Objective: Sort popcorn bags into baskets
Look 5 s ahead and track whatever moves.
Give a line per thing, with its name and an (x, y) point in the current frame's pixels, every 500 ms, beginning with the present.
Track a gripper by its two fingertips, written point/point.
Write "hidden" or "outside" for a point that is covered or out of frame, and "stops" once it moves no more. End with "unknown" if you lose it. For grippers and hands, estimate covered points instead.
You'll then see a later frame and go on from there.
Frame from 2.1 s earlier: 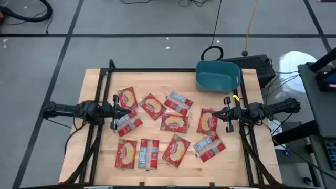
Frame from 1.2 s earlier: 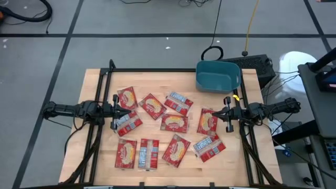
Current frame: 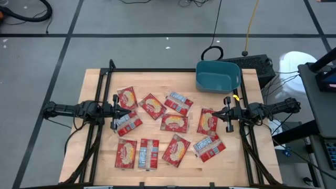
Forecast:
robot's left gripper: (132, 112)/(132, 112) (132, 112)/(131, 112) (132, 112)/(131, 112) (131, 112)/(131, 112) (129, 106)/(129, 106) (132, 95)/(132, 96) (142, 90)/(142, 90) (152, 96)/(152, 96) (154, 98)/(154, 98) (148, 98)/(149, 98) (142, 105)/(142, 106)
robot's right gripper: (211, 116)/(211, 116) (211, 116)/(211, 116) (211, 116)/(211, 116) (211, 116)/(211, 116) (211, 116)/(211, 116) (211, 116)/(211, 116) (211, 116)/(211, 116) (212, 115)/(212, 115) (214, 112)/(214, 112) (208, 105)/(208, 105) (199, 111)/(199, 111)

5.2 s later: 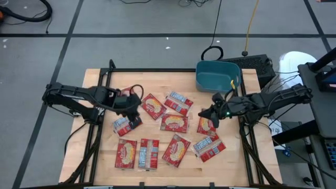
red popcorn bag: (126, 154) (126, 154) (126, 154) (126, 155) (129, 151) (137, 140) (144, 129) (151, 120) (156, 113) (162, 106) (164, 103)
robot's left gripper: (139, 115)/(139, 115) (123, 140)/(124, 140) (116, 141)/(123, 143) (120, 142)/(127, 144) (125, 142)/(126, 142) (136, 136)/(136, 136) (144, 120)/(144, 120) (149, 108)/(149, 108) (156, 100)/(156, 100) (158, 97)/(158, 97) (158, 96)/(158, 97)
robot's right gripper: (198, 115)/(198, 115) (198, 117)/(198, 117) (198, 117)/(198, 117) (199, 121)/(199, 121) (197, 124)/(197, 124) (192, 120)/(192, 120) (178, 114)/(178, 114) (166, 114)/(169, 109) (166, 112)/(168, 104) (167, 107)/(169, 101) (169, 103)/(169, 103)

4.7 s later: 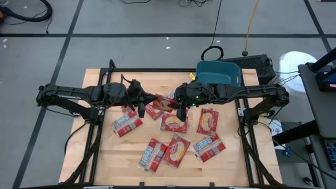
red popcorn bag: (164, 103) (164, 103) (177, 97) (192, 76) (206, 61) (211, 51) (217, 50) (229, 52) (232, 61) (236, 69) (236, 74)
robot's left gripper: (158, 97)/(158, 97) (157, 95)/(159, 97) (156, 87)/(159, 93) (155, 81)/(158, 85) (145, 66)/(150, 68) (150, 65)/(154, 66) (152, 67)/(156, 69) (157, 74)/(160, 77) stops
robot's right gripper: (168, 105)/(169, 103) (169, 103)/(170, 102) (183, 97)/(183, 97) (198, 77)/(198, 77) (211, 63)/(212, 63) (213, 53)/(214, 53) (216, 50)/(216, 50) (235, 58)/(235, 58) (231, 70)/(231, 70) (235, 73)/(235, 73) (234, 77)/(234, 77)

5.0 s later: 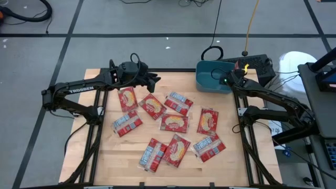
red popcorn bag: (128, 99) (128, 99) (128, 99) (128, 99) (128, 99) (128, 99) (128, 99) (128, 99) (128, 99) (130, 98) (136, 98)
robot's left gripper: (157, 75)/(160, 78) (157, 75)/(160, 78) (157, 75)/(160, 78) (157, 76)/(160, 79) (156, 76)/(159, 79) (150, 83)/(154, 86) (141, 90)/(145, 92) (131, 104)/(135, 105) (119, 110)/(127, 112) (122, 111)/(128, 111) (126, 108)/(126, 108)
robot's right gripper: (234, 77)/(234, 77) (234, 80)/(234, 80) (235, 79)/(237, 79) (234, 77)/(240, 78) (237, 72)/(245, 73) (236, 60)/(244, 60) (220, 64)/(225, 63) (204, 75)/(207, 73) (194, 83)/(197, 81) stops

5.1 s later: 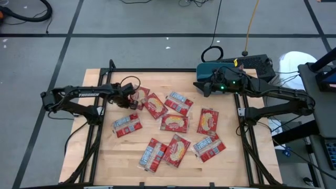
red popcorn bag: (138, 98) (138, 90) (141, 85) (149, 86) (158, 86) (166, 87) (167, 90) (168, 92) (170, 94) (174, 91) (178, 85)
robot's left gripper: (128, 106)/(128, 106) (131, 96)/(131, 96) (136, 88)/(136, 88) (143, 87)/(143, 87) (149, 87)/(149, 87) (154, 89)/(154, 89) (154, 91)/(154, 91) (155, 94)/(155, 94) (157, 94)/(157, 94) (156, 90)/(156, 90) (153, 80)/(156, 87)
robot's right gripper: (194, 83)/(197, 80) (194, 81)/(198, 78) (193, 81)/(197, 78) (184, 79)/(187, 76) (170, 77)/(173, 74) (172, 73)/(175, 70) (177, 82)/(179, 78) (178, 85)/(181, 78) (177, 91)/(177, 87) (180, 86)/(179, 86) (184, 79)/(184, 79)

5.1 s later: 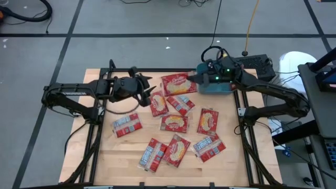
red popcorn bag: (178, 84) (200, 76) (212, 74) (217, 71) (226, 71) (231, 73) (233, 75) (233, 77) stops
robot's left gripper: (152, 77)/(156, 85) (147, 73)/(152, 81) (147, 72)/(151, 77) (147, 71)/(151, 76) stops
robot's right gripper: (187, 77)/(187, 77) (207, 70)/(207, 70) (217, 68)/(218, 68) (220, 62)/(220, 62) (228, 65)/(228, 64) (232, 65)/(232, 65) (232, 67)/(233, 67) (231, 70)/(232, 70) stops

